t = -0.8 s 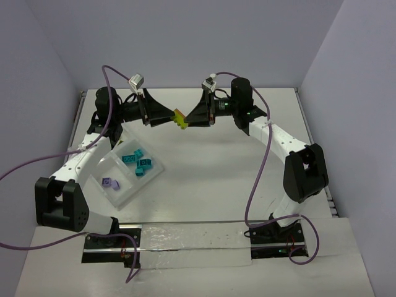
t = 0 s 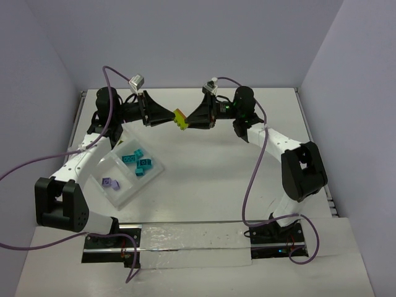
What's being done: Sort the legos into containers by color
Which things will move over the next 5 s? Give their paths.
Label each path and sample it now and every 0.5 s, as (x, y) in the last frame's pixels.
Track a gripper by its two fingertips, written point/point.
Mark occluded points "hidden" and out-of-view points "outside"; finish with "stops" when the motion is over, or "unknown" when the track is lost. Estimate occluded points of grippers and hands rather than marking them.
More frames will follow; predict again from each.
lime green lego brick: (180, 120) (176, 120) (161, 119) (122, 121) (112, 130) (118, 134) stops
orange-brown flat lego plate: (183, 116) (186, 115) (192, 110) (198, 116) (199, 118) (199, 118) (192, 117) (193, 118) (193, 119) (183, 121) (129, 125)
robot's left gripper: (173, 117)/(174, 114) (168, 116)/(169, 113) (154, 117)/(155, 114) (113, 119)/(117, 114) (104, 132)/(108, 127) (104, 139)/(118, 124) (165, 119)/(176, 105) (183, 115)/(189, 104) (187, 117)/(192, 110) (191, 116)/(191, 116) (122, 116)/(122, 116)
robot's right gripper: (185, 120)/(185, 124) (190, 114)/(190, 119) (192, 112)/(195, 115) (198, 121)/(203, 124) (199, 122)/(203, 124) (199, 123)/(204, 125) (192, 123)/(199, 123) (192, 125)/(199, 124) (192, 125)/(198, 124) (189, 126)/(202, 125) (198, 117)/(214, 117)

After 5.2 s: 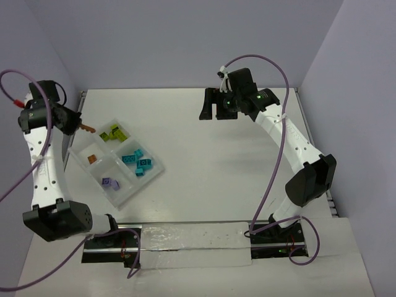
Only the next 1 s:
orange-brown flat lego plate: (87, 128) (90, 141) (92, 155)
robot's left gripper: (79, 125)/(79, 125) (76, 144)/(77, 143) (79, 148)/(82, 143)

